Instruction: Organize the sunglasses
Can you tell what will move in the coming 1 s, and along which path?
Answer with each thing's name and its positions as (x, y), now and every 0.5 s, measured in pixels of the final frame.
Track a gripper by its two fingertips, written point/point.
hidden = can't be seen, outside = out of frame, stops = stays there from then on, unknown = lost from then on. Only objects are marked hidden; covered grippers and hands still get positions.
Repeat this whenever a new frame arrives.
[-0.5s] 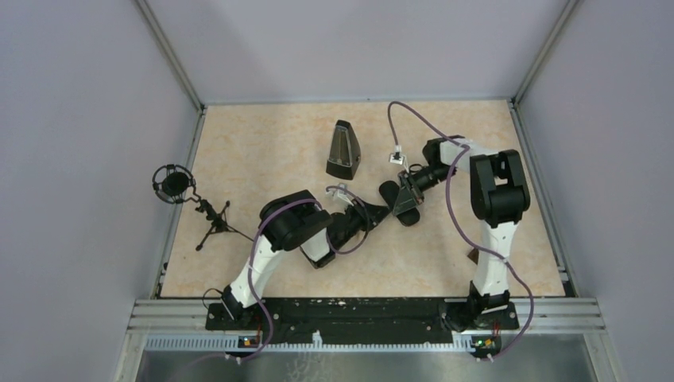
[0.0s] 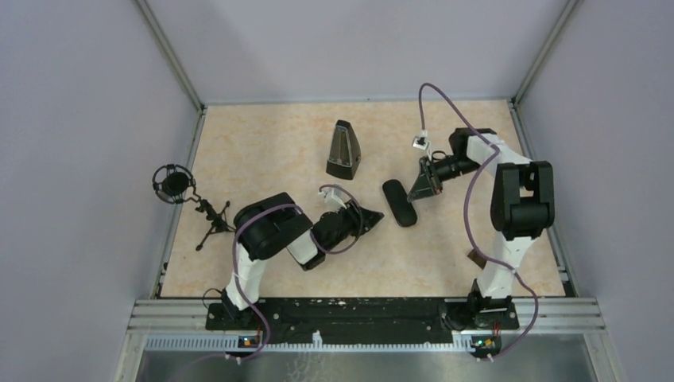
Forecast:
robot's left gripper: (378, 216)/(382, 214) (367, 224)/(377, 224) (344, 213)/(370, 221)
robot's right gripper: (407, 200)/(407, 200) (419, 205)/(424, 200) (426, 187)/(450, 170)

